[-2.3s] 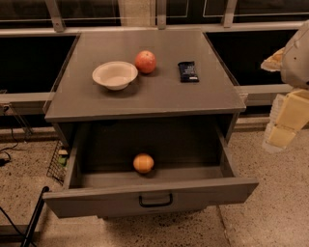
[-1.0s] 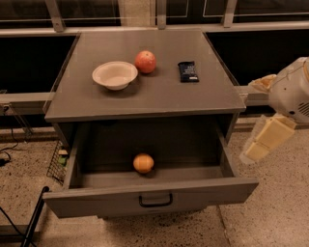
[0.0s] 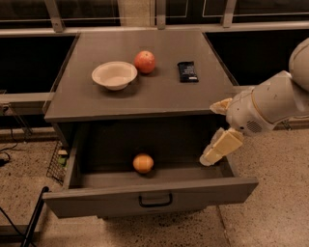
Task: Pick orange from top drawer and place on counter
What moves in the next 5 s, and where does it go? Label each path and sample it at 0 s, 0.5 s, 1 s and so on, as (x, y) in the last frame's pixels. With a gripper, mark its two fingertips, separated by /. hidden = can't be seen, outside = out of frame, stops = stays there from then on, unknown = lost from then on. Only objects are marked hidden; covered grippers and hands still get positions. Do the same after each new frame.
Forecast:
robot gripper: (204, 162)/(212, 108) (204, 160)/(212, 111) (201, 156)/(209, 116) (189, 160)/(199, 121) (177, 163)/(189, 125) (166, 166)/(179, 129) (158, 169)/(170, 133) (150, 172)/(161, 137) (143, 173)/(154, 138) (140, 173)/(150, 138) (139, 174)/(149, 140)

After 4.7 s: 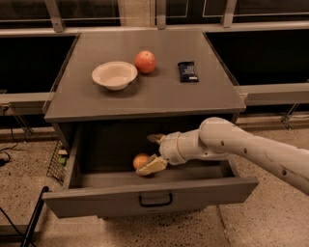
orange: (143, 163) (143, 163) (143, 163) (143, 162) (143, 162) (143, 160) (142, 152) (142, 148) (141, 139) (139, 128) (140, 115)
robot gripper: (139, 173)/(149, 137) (139, 175)/(149, 143) (140, 175)/(148, 148) (140, 173)/(148, 152) (140, 173)/(148, 152) (140, 171)/(148, 149) (139, 164)/(147, 141) (139, 161)/(146, 137) (138, 153)/(144, 127) (137, 142)/(143, 115) (138, 130)/(144, 102)

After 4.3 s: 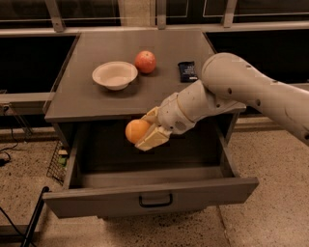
orange: (139, 132) (140, 119) (140, 106) (142, 93) (143, 83) (144, 79) (146, 78) (149, 81) (150, 82) stops
robot gripper: (137, 146)/(142, 119) (138, 134)/(144, 106) (139, 121)/(145, 94) (140, 108)/(147, 81) (141, 97)/(147, 72) (140, 92)/(147, 69) (142, 91)/(149, 70) (144, 92)/(152, 73) (145, 94)/(153, 75) stops

